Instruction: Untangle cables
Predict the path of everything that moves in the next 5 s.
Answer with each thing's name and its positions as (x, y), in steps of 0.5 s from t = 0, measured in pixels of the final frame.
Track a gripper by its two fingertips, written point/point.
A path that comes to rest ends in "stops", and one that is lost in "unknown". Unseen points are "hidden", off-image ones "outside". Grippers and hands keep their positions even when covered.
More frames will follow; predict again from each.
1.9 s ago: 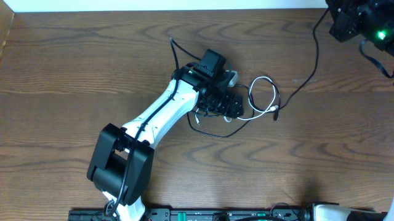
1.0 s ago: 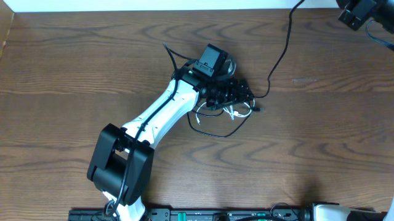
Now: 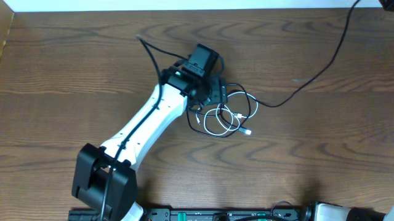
long black cable: (292, 80) (296, 82) (299, 83) (300, 89) (300, 99) (292, 108) (287, 108) (289, 105) (292, 102) stops
robot's left gripper: (201, 99)/(225, 95) (215, 105)/(229, 105) (219, 112)/(231, 112) (221, 117)/(222, 117) (216, 103)/(217, 103) (225, 107)/(226, 107) (206, 111)/(207, 111) (202, 110)/(203, 110) stops
robot's right gripper: outside outside outside outside outside (328, 55)/(351, 63) (292, 77)/(317, 83) (287, 100)/(316, 116) (283, 112)/(302, 134) (283, 111)/(298, 134) (294, 125)/(295, 126)

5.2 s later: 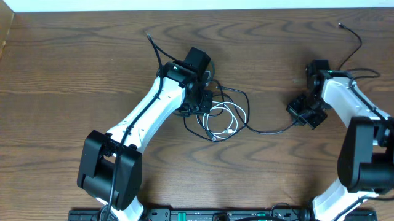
white cable: (223, 118) (230, 116) (241, 111) stops
long black cable: (289, 100) (293, 83) (322, 50) (328, 52) (342, 61) (336, 56) (319, 53) (302, 50) (289, 40) (312, 44) (331, 59)
short black cable: (217, 114) (221, 112) (236, 105) (239, 105) (243, 109) (242, 109) (240, 107) (238, 104) (235, 104) (239, 105) (242, 106)
robot's right gripper: (296, 122)/(296, 122) (331, 67)/(331, 67) outside outside outside outside outside outside outside outside outside

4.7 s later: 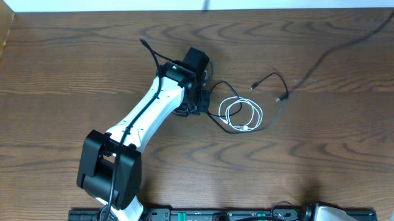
long black cable: (329, 49) (333, 65) (337, 68) (338, 76) (339, 81) (339, 74) (339, 74) (339, 74) (334, 73) (336, 83) (340, 92)
short black cable: (242, 104) (242, 107) (243, 110) (243, 110) (243, 110) (243, 110) (243, 110) (241, 112) (232, 112) (233, 104) (236, 106)
robot's left gripper: (198, 111)/(199, 111) (213, 113)/(214, 113) (245, 128)/(253, 131) (256, 115)/(280, 128) (256, 115)/(280, 126) (267, 124)/(289, 137) (264, 133)/(278, 141) (263, 145)/(271, 150) (252, 144)/(253, 145) (220, 110)/(221, 110) (239, 115)/(254, 120)
robot's right gripper: outside outside outside (391, 23)/(391, 23) (389, 28)/(389, 28) (388, 30)/(388, 30) (387, 31)/(387, 31) (387, 31)/(387, 31) (387, 31)/(387, 31) outside outside

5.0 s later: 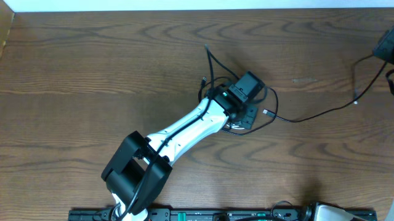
long black cable: (340, 92) (336, 83) (336, 83) (336, 83) (338, 89) (345, 95) (373, 100) (381, 97) (377, 95) (379, 90) (377, 101)
short black cable: (236, 106) (236, 106) (236, 106) (236, 106) (233, 102) (231, 99) stops
robot's left gripper: (239, 115)/(254, 120) (260, 114)/(278, 123) (260, 116)/(277, 128) (266, 122)/(280, 136) (267, 131)/(268, 131) (249, 98)/(250, 99) (236, 107)/(237, 107) stops
robot's right gripper: outside (387, 37)/(387, 37) (385, 39)/(385, 39) (385, 39)/(385, 39) (386, 40)/(386, 40) outside outside outside (389, 96)/(389, 96) outside (389, 89)/outside

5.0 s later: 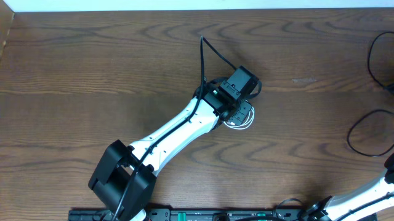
long black cable: (377, 101) (373, 109) (372, 112) stops
short black cable: (229, 99) (229, 99) (230, 101) (236, 107) (239, 110) stops
robot's left gripper: (236, 108)/(237, 108) (236, 108)/(237, 108) (247, 103)/(248, 104) (279, 82)/(283, 85) (209, 95)/(215, 97) (165, 99)/(175, 99) (164, 100)/(174, 100) (161, 100)/(171, 100) (126, 105)/(136, 102) stops
robot's right gripper: (389, 89)/outside outside (370, 73)/(393, 95) (319, 69)/(348, 79) (288, 73)/(317, 77) (247, 83)/(273, 76) (213, 93)/(235, 77) (198, 107)/(219, 95) (194, 106)/(217, 98) (193, 112)/(214, 107) (200, 111)/(209, 109)

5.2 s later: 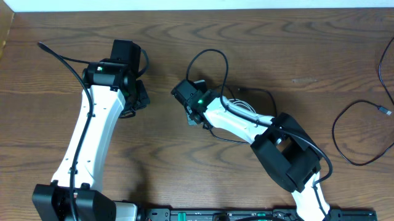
white cable: (238, 115) (236, 117) (243, 114) stops
short black cable: (239, 112) (238, 112) (241, 97) (265, 78) (320, 80) (372, 95) (359, 106) stops
robot's left gripper: (125, 108)/(135, 104) (125, 109)/(135, 105) (125, 109)/(135, 105) (125, 109)/(135, 105) (125, 109)/(135, 105) (125, 109)/(135, 105) (125, 109)/(135, 105) (125, 109)/(135, 105) (127, 109)/(137, 105) (130, 110)/(141, 106) (149, 105)/(159, 103)
robot's right gripper: (202, 113)/(204, 112) (204, 112)/(204, 112) (214, 81)/(214, 81) (246, 44)/(246, 44) (339, 54)/(339, 54) outside (393, 69)/outside (336, 69)/(361, 85) (281, 83)/(308, 84) (255, 104)/(277, 102) (254, 111)/(267, 112)

